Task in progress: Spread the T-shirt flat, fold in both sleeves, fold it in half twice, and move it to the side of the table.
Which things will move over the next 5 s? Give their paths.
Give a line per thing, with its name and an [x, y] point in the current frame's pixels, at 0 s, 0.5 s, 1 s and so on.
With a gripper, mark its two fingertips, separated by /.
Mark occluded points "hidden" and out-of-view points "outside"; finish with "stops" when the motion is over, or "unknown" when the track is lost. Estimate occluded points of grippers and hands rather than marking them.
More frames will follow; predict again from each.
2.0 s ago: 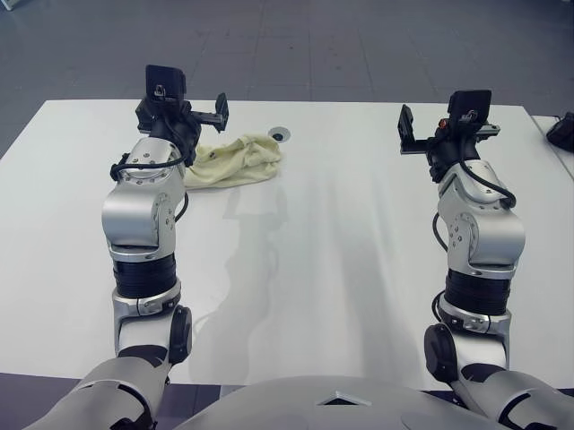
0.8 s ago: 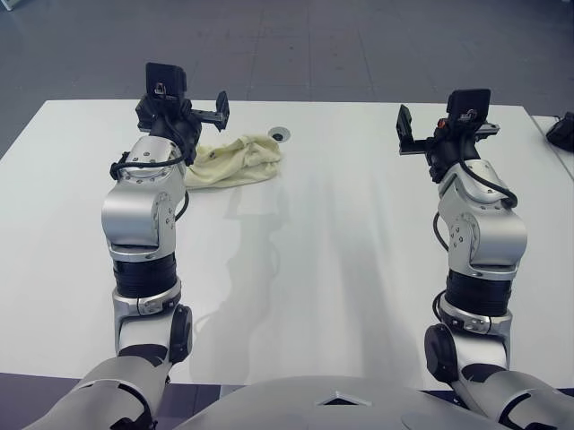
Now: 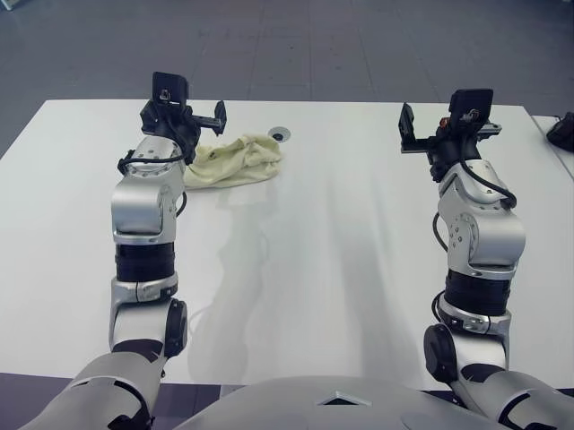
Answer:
pale yellow T-shirt: [226, 163] [224, 163] [275, 198] [297, 232] [299, 238] [299, 238] [299, 238] [299, 238] [299, 239] [299, 239] [302, 242]
left gripper: [222, 100]/[156, 99] [216, 163]/[175, 147] [263, 197]/[229, 175] [291, 211]/[249, 187] [274, 162]/[217, 140] [268, 144]/[209, 122] [271, 148]/[213, 126] [273, 150]/[215, 128] [273, 171]/[235, 139] [271, 202]/[265, 158] [274, 214]/[283, 172]
right gripper: [405, 102]/[480, 102] [404, 103]/[475, 103] [404, 108]/[476, 108] [346, 164]/[393, 131] [323, 226]/[344, 178] [324, 240]/[342, 192] [326, 238]/[338, 197] [323, 236]/[329, 211] [325, 237]/[327, 225] [333, 242]/[332, 237] [344, 255]/[343, 249]

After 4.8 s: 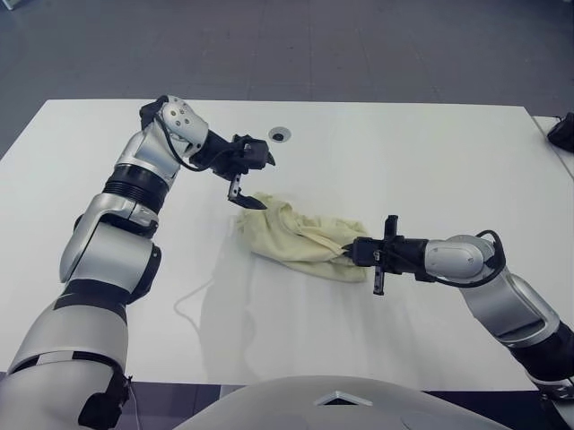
pale yellow T-shirt: [301, 240] [304, 244] [304, 244] [304, 243] [306, 192] [308, 109] [309, 46] [315, 126] [302, 203] [300, 221] [302, 226]
left gripper: [267, 208]/[275, 165] [283, 222]/[294, 183] [283, 223]/[290, 198] [278, 215]/[281, 205] outside outside outside [263, 150]/[261, 145] [252, 252]/[252, 247] [236, 267]/[232, 250] [220, 255]/[209, 221]
right gripper: [343, 254]/[342, 247] [346, 257]/[345, 251] [345, 256]/[344, 250] [345, 254]/[344, 249] outside outside outside [381, 155]/[382, 149] [368, 256]/[367, 250] [375, 251]/[384, 235] [388, 212]/[409, 183]

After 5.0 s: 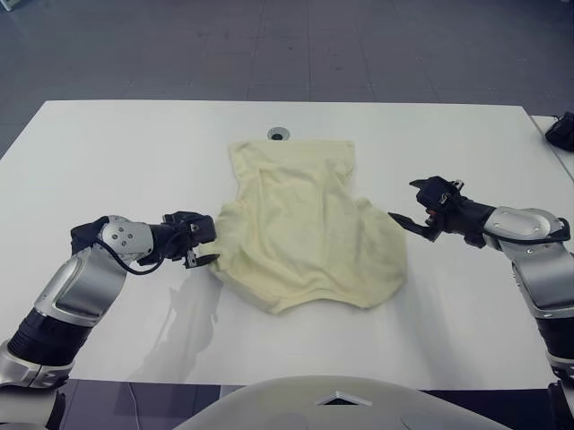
pale yellow T-shirt: [302, 226] [300, 229] [301, 245] [301, 246] [301, 247] [299, 249] [299, 250] [296, 254] [292, 258] [297, 253] [298, 250]
left gripper: [220, 255]/[209, 221] [205, 266]/[198, 220] [191, 265]/[185, 220] [214, 276]/[209, 224] [220, 308]/[219, 256] [215, 317]/[215, 265] [237, 295]/[234, 244] [237, 301]/[240, 249] [231, 312]/[241, 260] [242, 298]/[247, 248] [232, 260]/[217, 216]
right gripper: [388, 212]/[409, 183] [391, 240]/[416, 201] [407, 278]/[422, 232] [395, 266]/[415, 222] [381, 288]/[396, 241] [376, 312]/[385, 262] [371, 219]/[396, 178] [360, 191]/[386, 158] [352, 186]/[374, 158] [365, 171]/[391, 138] [391, 160]/[434, 125]

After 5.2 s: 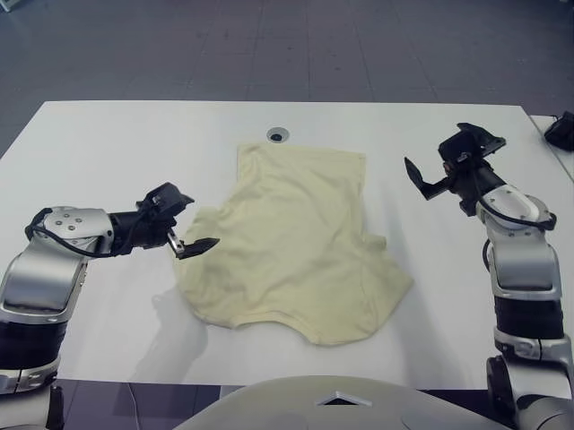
pale yellow T-shirt: [297, 250] [297, 250] [297, 250] [296, 250] [281, 247] [281, 248] [286, 249] [286, 249] [286, 249] [289, 249] [303, 249]
left gripper: [220, 240]/[195, 201] [197, 245]/[173, 230] [189, 247]/[174, 244] [185, 246]/[180, 246] [170, 234]/[167, 236] [200, 234]/[197, 234] [243, 238]/[239, 236] [237, 215]/[217, 211] [231, 193]/[195, 186] [232, 195]/[196, 189] [232, 197]/[196, 192]
right gripper: [404, 158]/[457, 125] [425, 155]/[493, 142] [429, 152]/[502, 146] [428, 149]/[500, 141] [428, 149]/[500, 141] [424, 151]/[495, 143] [419, 152]/[489, 145] [392, 219]/[442, 213] [366, 285]/[395, 281] [380, 284]/[395, 284] [410, 279]/[413, 281]

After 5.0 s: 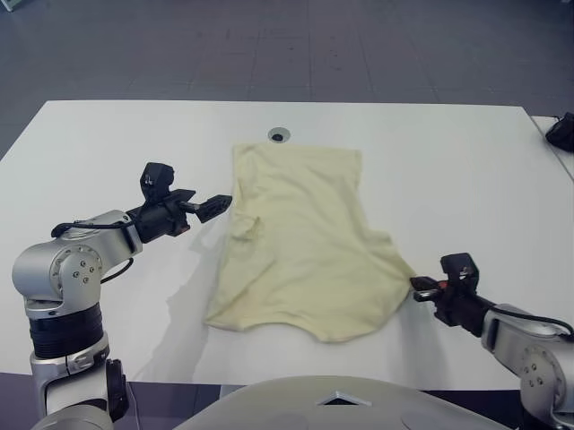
pale yellow T-shirt: [303, 249] [326, 252] [319, 251] [319, 251] [319, 252] [317, 253] [314, 254] [311, 256] [307, 265] [302, 288] [300, 261]
left gripper: [232, 197]/[196, 192] [232, 199]/[196, 194] [235, 214]/[201, 203] [230, 283]/[208, 247] [248, 348]/[250, 297] [256, 337]/[264, 305] [253, 334]/[260, 314] [249, 336]/[252, 325] [241, 353]/[243, 348] [230, 392]/[233, 386] [237, 293]/[235, 284]
right gripper: [410, 279]/[413, 281] [398, 247]/[402, 248] [353, 252]/[360, 244] [409, 288]/[422, 256] [404, 339]/[397, 289] [387, 342]/[377, 303] [380, 335]/[372, 308] [374, 328]/[369, 313] [373, 340]/[370, 329] [377, 378]/[377, 364] [361, 283]/[364, 271]

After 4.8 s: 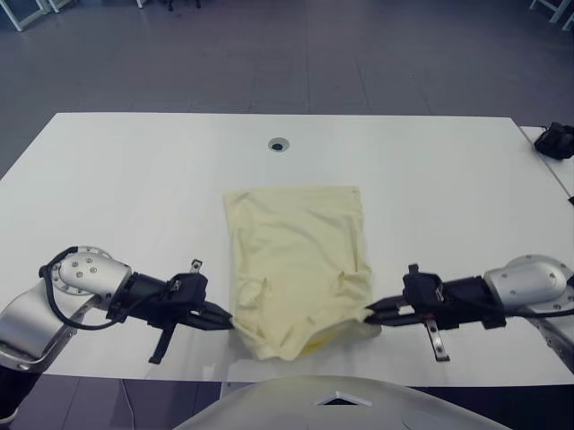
pale yellow T-shirt: [300, 270] [300, 247] [300, 235] [302, 223] [302, 221] [302, 219] [302, 218] [302, 218] [300, 229] [298, 239] [297, 243]
left gripper: [234, 327]/[233, 318] [241, 242]/[237, 234] [246, 199]/[241, 190] [248, 176]/[244, 168] [245, 182]/[241, 175] [242, 189]/[238, 183] [251, 207]/[240, 188] [263, 228]/[242, 192] [262, 213]/[247, 173] [261, 199]/[251, 154] [256, 187]/[241, 139]
right gripper: [364, 321]/[366, 308] [357, 228]/[362, 216] [349, 189]/[356, 179] [342, 168]/[350, 158] [342, 168]/[349, 160] [343, 169]/[348, 162] [337, 174]/[347, 153] [330, 179]/[345, 141] [323, 184]/[338, 141] [315, 190]/[331, 142] [313, 190]/[333, 151]

